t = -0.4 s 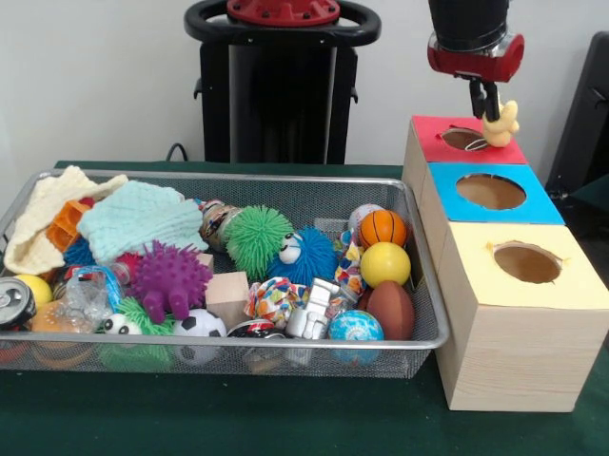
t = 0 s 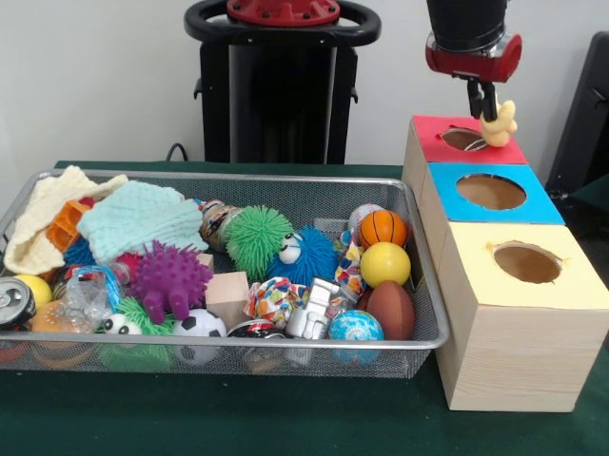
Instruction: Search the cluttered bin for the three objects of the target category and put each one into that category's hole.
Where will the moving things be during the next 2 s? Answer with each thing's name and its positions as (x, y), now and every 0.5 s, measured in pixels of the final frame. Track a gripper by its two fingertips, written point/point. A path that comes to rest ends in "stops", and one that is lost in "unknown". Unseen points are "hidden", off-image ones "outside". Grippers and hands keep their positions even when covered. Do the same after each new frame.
pale yellow plush toy: (499, 123) (487, 125) (463, 128) hidden hidden
gripper: (477, 115)/(477, 115) (463, 115)/(463, 115) (455, 117)/(449, 116) (458, 121)/(430, 115) (453, 122)/(425, 115)

